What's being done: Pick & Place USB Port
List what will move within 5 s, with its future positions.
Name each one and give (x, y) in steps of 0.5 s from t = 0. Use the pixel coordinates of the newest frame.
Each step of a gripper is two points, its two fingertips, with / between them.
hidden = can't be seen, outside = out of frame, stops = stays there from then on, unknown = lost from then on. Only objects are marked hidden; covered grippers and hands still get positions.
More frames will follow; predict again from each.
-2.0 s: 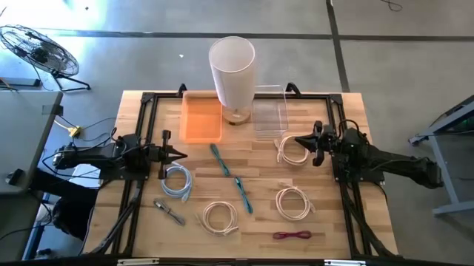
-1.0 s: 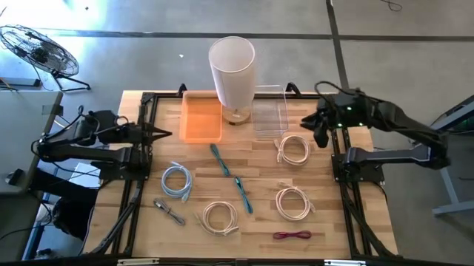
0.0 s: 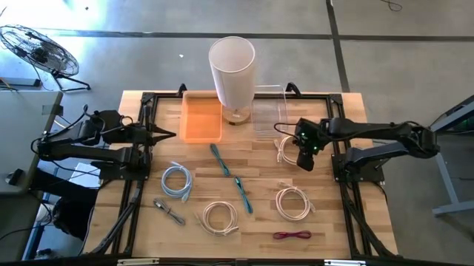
coiled white cable: (293, 150) (293, 150) (293, 150) (293, 150) (291, 149) (283, 139) (266, 132) (255, 146) (241, 160) (228, 165) (224, 163)
robot's left gripper: (177, 135)/(177, 135) (177, 138)/(177, 138) (177, 140)/(177, 140) (177, 140)/(177, 140) (177, 139)/(177, 140) (177, 139)/(176, 144) (186, 134)/(183, 148) (199, 140)/(194, 154) (207, 139)/(202, 153) (207, 144)/(199, 159) (205, 144)/(197, 159)
robot's right gripper: (297, 162)/(300, 154) (297, 164)/(299, 155) (293, 165)/(295, 157) (291, 166)/(292, 162) (288, 163)/(289, 162) (280, 158)/(281, 157) (270, 146)/(269, 144) (277, 172)/(275, 171) (259, 178)/(257, 176) (252, 177)/(250, 177) (250, 176)/(247, 175)

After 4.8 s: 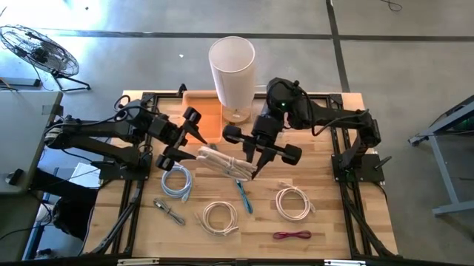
coiled white cable: (227, 163) (219, 162) (214, 160) (212, 156) (208, 151) (205, 147) (202, 141) (192, 131) (184, 121) (188, 119) (192, 116)
robot's left gripper: (206, 144)/(198, 159) (205, 146)/(196, 160) (202, 156)/(191, 169) (201, 157)/(190, 170) (205, 151)/(198, 164) (204, 156)/(204, 157) (203, 152)/(202, 152) (183, 129)/(183, 129) (184, 127)/(184, 128) (181, 120)/(181, 120) (188, 118)/(188, 119)
robot's right gripper: (251, 176)/(248, 176) (241, 176)/(239, 175) (238, 167)/(236, 167) (237, 162)/(234, 161) (232, 159)/(230, 158) (230, 151)/(226, 150) (240, 155)/(229, 152) (253, 125)/(239, 122) (296, 136)/(280, 133) (284, 136)/(276, 131) (291, 138)/(285, 132)

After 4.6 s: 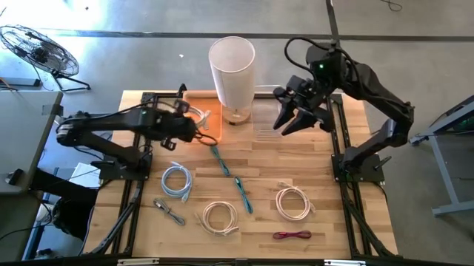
coiled white cable: (190, 118) (193, 115) (196, 113) (199, 114) (199, 113) (200, 112) stops
robot's left gripper: (185, 120)/(185, 121) (189, 117)/(189, 117) (190, 115)/(190, 115) (193, 116)/(193, 116) (194, 114)/(193, 116) (196, 109)/(195, 111) (198, 113)/(197, 115) (198, 100)/(194, 108) (203, 104)/(199, 114) (198, 138)/(191, 146) (201, 144)/(194, 153)
robot's right gripper: (282, 134)/(275, 129) (294, 138)/(288, 132) (305, 144)/(300, 136) (302, 148)/(298, 139) (309, 163)/(303, 153) (308, 162)/(302, 152) (305, 162)/(300, 152) (304, 164)/(299, 154) (303, 160)/(299, 150) (303, 144)/(301, 134) (303, 144)/(301, 134)

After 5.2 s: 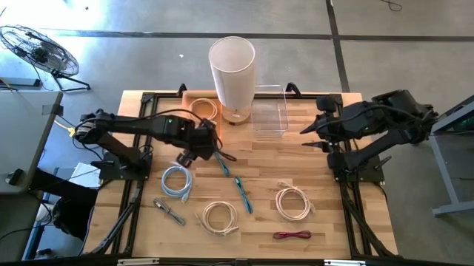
bundled teal cable: (220, 160) (220, 160) (220, 160) (220, 160) (220, 160) (220, 160) (222, 167) (241, 176) (240, 158) (249, 157) (250, 158)
robot's left gripper: (209, 141)/(202, 150) (211, 149)/(201, 155) (222, 156)/(212, 160) (226, 159)/(216, 163) (223, 162)/(214, 165) (220, 166)/(220, 166) (224, 174)/(223, 174) (246, 175)/(246, 176) (244, 162)/(244, 163) (253, 161)/(253, 161) (254, 161)/(254, 161)
robot's right gripper: (302, 145)/(301, 136) (291, 159)/(290, 150) (276, 166)/(276, 158) (277, 168)/(277, 159) (276, 170)/(276, 161) (274, 168)/(274, 160) (273, 178)/(272, 169) (279, 188)/(276, 177) (273, 163)/(273, 152) (268, 162)/(268, 150) (260, 159)/(260, 141)

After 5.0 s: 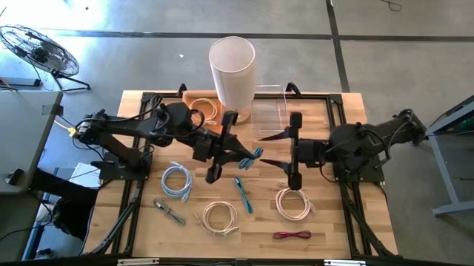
bundled teal cable: (250, 158) (251, 157) (252, 157) (251, 153) (255, 143) (275, 112) (278, 102) (282, 99) (278, 104) (275, 108) (270, 110)
robot's left gripper: (254, 161)/(254, 161) (255, 160)/(254, 161) (257, 156)/(257, 157) (260, 154)/(258, 159) (252, 144)/(249, 154) (214, 121)/(215, 130) (200, 120)/(201, 128) (197, 122)/(198, 130) stops
robot's right gripper: (260, 159)/(260, 141) (256, 162)/(254, 148) (254, 155)/(254, 150) (254, 151)/(253, 150) (261, 144)/(261, 144) (281, 113)/(282, 113) (284, 111)/(284, 111) (294, 105)/(295, 105) (282, 104)/(282, 103) (275, 111)/(275, 111) (272, 106)/(277, 106)

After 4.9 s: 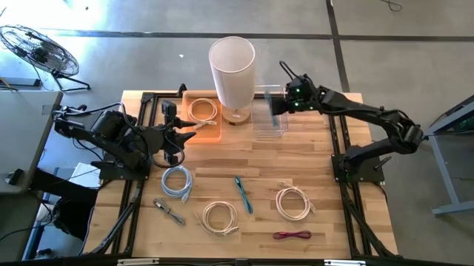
bundled teal cable: (271, 109) (267, 117) stops
robot's left gripper: (196, 124)/(196, 132) (195, 124)/(195, 132) (196, 127)/(195, 135) (196, 127)/(195, 135) (196, 129)/(195, 137) (196, 131)/(195, 139) (198, 134)/(197, 142) (201, 138)/(199, 146) stops
robot's right gripper: (273, 107)/(276, 106) (261, 115)/(264, 111) (282, 153)/(282, 147) (296, 178)/(297, 170) (296, 189)/(298, 181) (295, 190)/(297, 182) (294, 187)/(296, 179) (297, 185)/(300, 178) (299, 188)/(301, 181) (297, 191)/(302, 186) (299, 193)/(304, 187)

